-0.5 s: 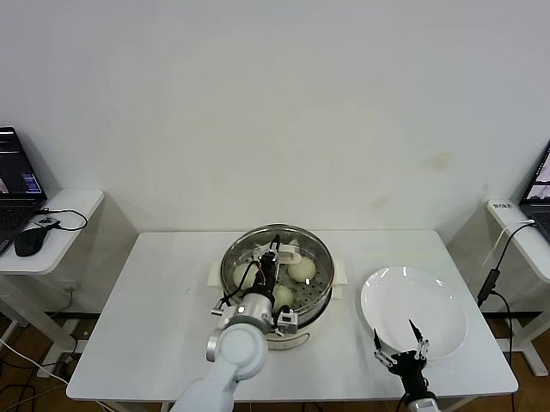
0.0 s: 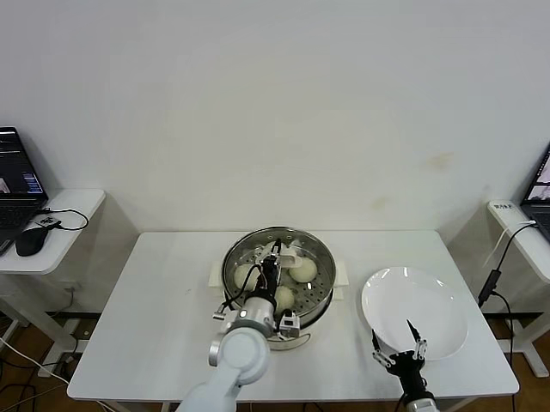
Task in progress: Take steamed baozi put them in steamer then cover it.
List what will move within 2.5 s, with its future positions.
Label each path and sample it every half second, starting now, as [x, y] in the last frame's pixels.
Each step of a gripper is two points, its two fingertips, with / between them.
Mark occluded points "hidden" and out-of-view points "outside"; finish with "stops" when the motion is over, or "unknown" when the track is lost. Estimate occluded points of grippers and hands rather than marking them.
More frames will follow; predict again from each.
robot's left gripper: [276, 231]/[276, 234] [273, 227]/[274, 237] [255, 234]/[261, 258] [188, 264]/[221, 286] [125, 311]/[170, 313] [112, 337]/[154, 333]

